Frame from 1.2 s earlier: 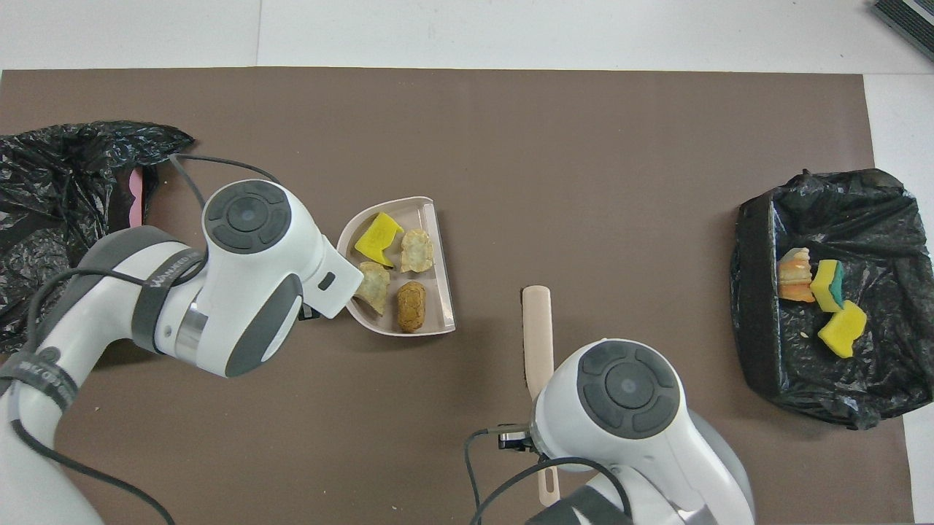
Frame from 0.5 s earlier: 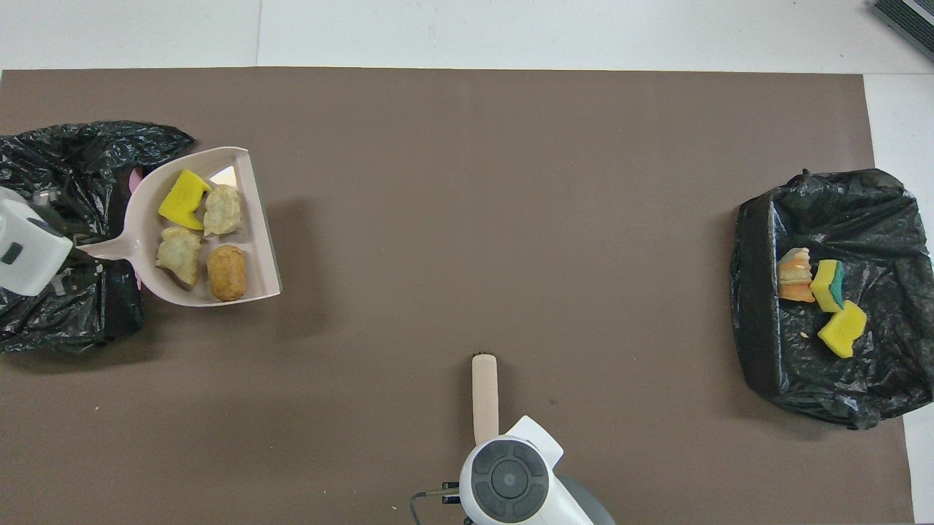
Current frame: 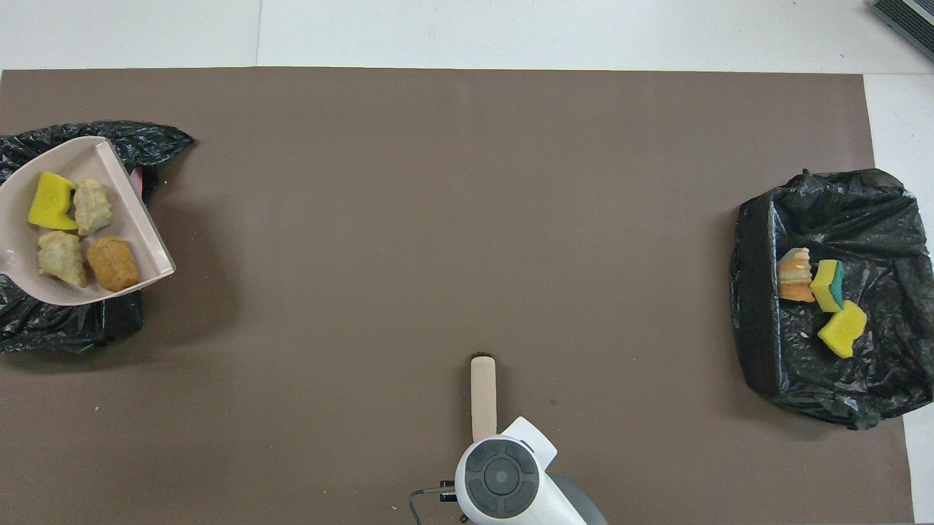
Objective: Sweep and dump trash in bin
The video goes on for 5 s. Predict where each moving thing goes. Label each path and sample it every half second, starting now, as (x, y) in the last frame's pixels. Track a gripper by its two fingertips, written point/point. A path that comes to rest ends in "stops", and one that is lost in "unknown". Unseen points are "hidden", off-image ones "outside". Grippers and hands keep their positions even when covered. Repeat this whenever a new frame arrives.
beige dustpan: (69, 226) (8, 231) hidden hidden hidden hidden hidden (74, 229) (188, 228) (336, 215) (431, 199)
yellow sponge piece: (53, 201) hidden hidden hidden hidden hidden (3, 281) (3, 281) hidden hidden (3, 281)
pale food chunk: (92, 206) (15, 216) hidden hidden (10, 266) (12, 245) (12, 245) hidden hidden hidden (12, 245)
croissant piece: (61, 258) hidden hidden (0, 264) (55, 261) (55, 261) (55, 261) hidden hidden hidden (55, 261)
brown nugget: (112, 264) (34, 276) hidden (0, 308) (32, 309) (32, 309) (32, 309) (32, 309) hidden hidden (32, 309)
robot's left gripper: outside outside outside outside outside outside outside outside (139, 290)/(121, 275) (340, 277)/(321, 271) (451, 250)/(433, 250)
robot's right gripper: (497, 493)/(478, 493) (511, 453)/(454, 451) (588, 338)/(529, 330) (697, 265)/(636, 254) (836, 251)/(763, 232) outside/(891, 263) outside/(876, 279) outside/(878, 277) outside/(881, 275) outside/(880, 260) outside/(877, 260)

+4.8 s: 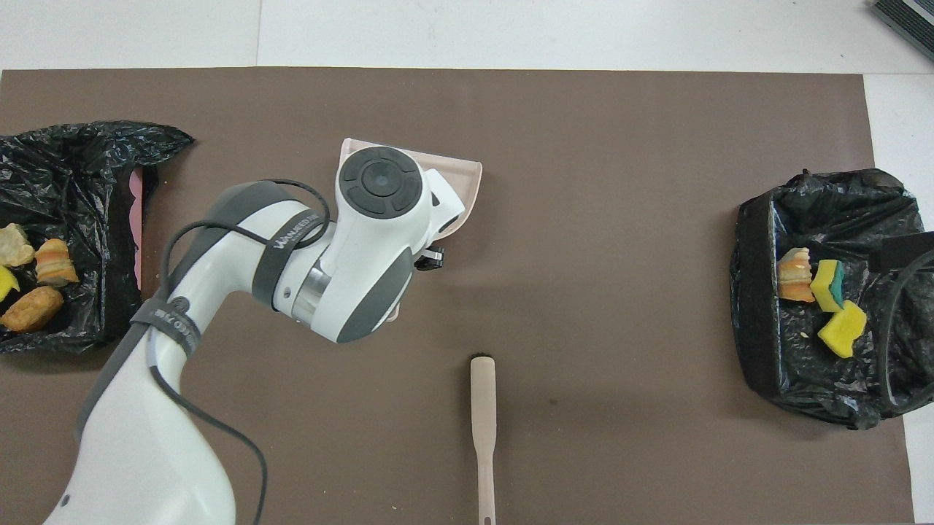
beige dustpan: (407, 206) (457, 193) (471, 198) stops
robot's left gripper: (405, 262)/(386, 259) (472, 237)/(454, 237) (488, 246)/(470, 247) (497, 243)/(454, 244) (399, 238)/(336, 236) (258, 240)/(185, 230) (91, 248)/(3, 234) (52, 244)/outside (60, 260)/outside (58, 261)/outside (53, 262)/outside
robot's right gripper: outside/(879, 260) outside/(875, 259) outside/(883, 258) outside/(885, 259) outside/(888, 270) outside/(892, 273) outside/(894, 273) outside/(920, 271) stops

